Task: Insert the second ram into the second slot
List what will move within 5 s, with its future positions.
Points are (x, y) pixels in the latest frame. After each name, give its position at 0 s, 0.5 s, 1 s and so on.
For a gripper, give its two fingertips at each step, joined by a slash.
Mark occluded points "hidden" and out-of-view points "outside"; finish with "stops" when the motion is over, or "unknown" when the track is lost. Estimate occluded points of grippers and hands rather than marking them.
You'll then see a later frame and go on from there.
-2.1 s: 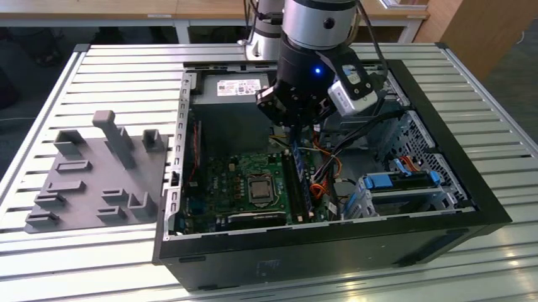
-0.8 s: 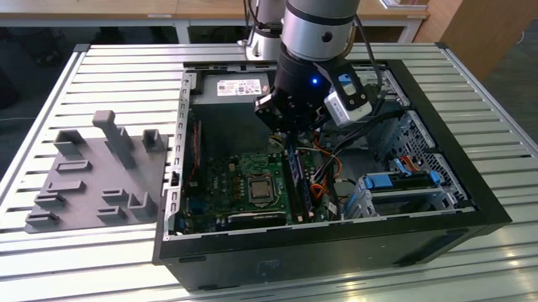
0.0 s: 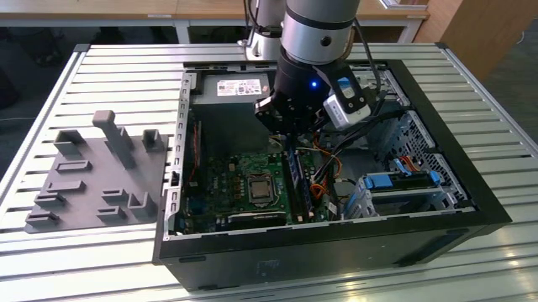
gripper: (291, 147)/(289, 147) (291, 148)/(289, 148) (291, 148)/(289, 148) (291, 150)/(289, 150) (291, 151)/(289, 151) (291, 153)/(288, 153) (290, 155)/(288, 155) (290, 158)/(288, 158) (291, 161)/(289, 161) stops

